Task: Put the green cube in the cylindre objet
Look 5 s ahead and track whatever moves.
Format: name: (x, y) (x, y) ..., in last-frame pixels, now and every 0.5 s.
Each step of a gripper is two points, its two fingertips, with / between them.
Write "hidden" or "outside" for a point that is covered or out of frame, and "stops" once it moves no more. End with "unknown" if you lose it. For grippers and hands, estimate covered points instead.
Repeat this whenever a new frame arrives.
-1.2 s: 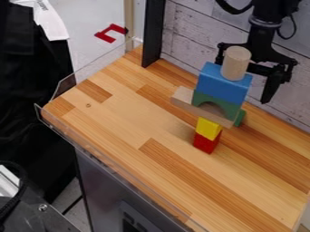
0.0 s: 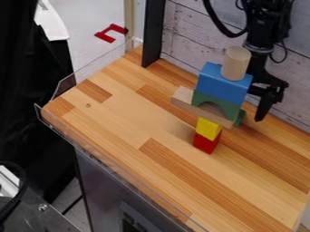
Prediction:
green cube: (235, 115) (235, 115) (235, 115) (234, 115) (237, 103) (244, 71) (251, 41) (252, 12) (248, 11) (242, 16) (236, 22)
black robot gripper: (214, 99)/(257, 121) (216, 104)/(252, 122) (218, 109)/(247, 124) (222, 113)/(245, 125) (226, 103)/(248, 112) (231, 75)/(256, 81) (235, 45)/(263, 51) (237, 17)/(266, 22) (232, 16)/(262, 21) (226, 22)/(257, 27) (219, 28)/(252, 33)

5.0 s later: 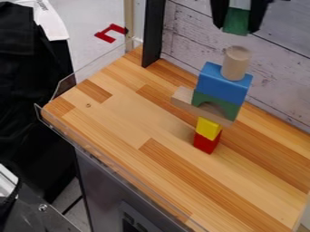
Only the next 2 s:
green cube: (236, 22) (245, 28) (242, 38) (242, 42) (242, 46)
black robot gripper: (219, 28)/(252, 33) (228, 35)/(262, 40) (224, 45)/(259, 49) (220, 47)/(262, 52) (217, 49)/(266, 55)

